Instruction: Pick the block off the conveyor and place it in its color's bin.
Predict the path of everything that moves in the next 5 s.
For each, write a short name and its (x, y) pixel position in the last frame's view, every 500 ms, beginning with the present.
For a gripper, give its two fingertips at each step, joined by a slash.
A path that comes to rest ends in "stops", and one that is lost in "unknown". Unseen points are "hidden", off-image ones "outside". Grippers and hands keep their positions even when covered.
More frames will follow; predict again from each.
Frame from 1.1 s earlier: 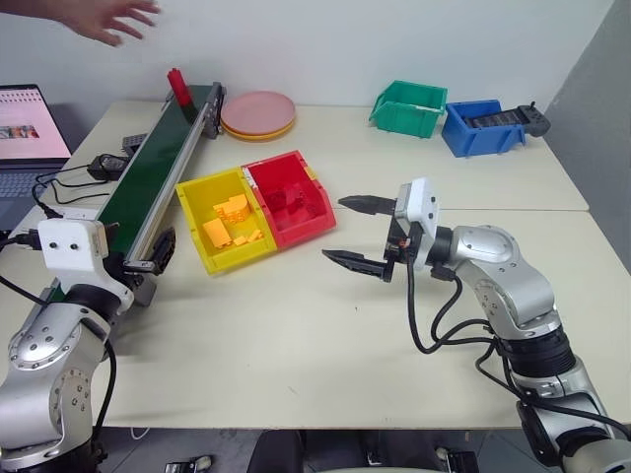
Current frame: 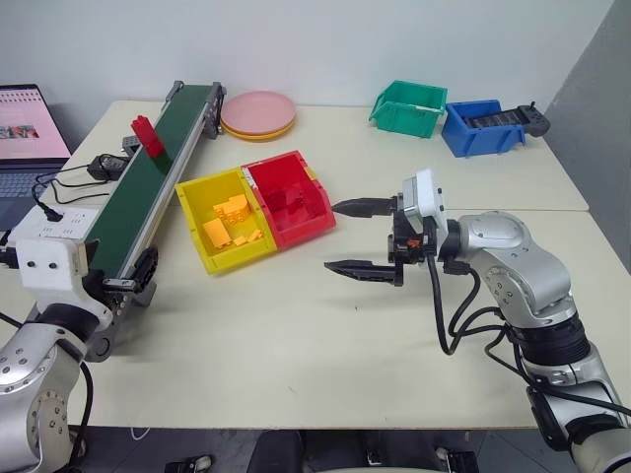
red block: (148, 137) (128, 165) (106, 198) (85, 238) (81, 270) (90, 262) (150, 223) (253, 174) (280, 193) (291, 210) (292, 211)
left gripper: (98, 240)/(155, 247) (88, 237)/(146, 242) (78, 242)/(136, 245) (66, 257)/(117, 255) (75, 256)/(103, 255) (89, 232)/(106, 232) (155, 194)/(171, 197) (262, 151)/(273, 157) (277, 157)/(293, 170) (260, 165)/(288, 188) (237, 184)/(267, 211)
right gripper: (331, 208)/(324, 264) (329, 218)/(325, 275) (325, 230)/(326, 291) (323, 232)/(325, 294) (325, 231)/(327, 292) (327, 229)/(328, 289) (336, 224)/(335, 283) (370, 209)/(358, 263) (381, 210)/(364, 263) (385, 211)/(368, 263) (387, 209)/(370, 260)

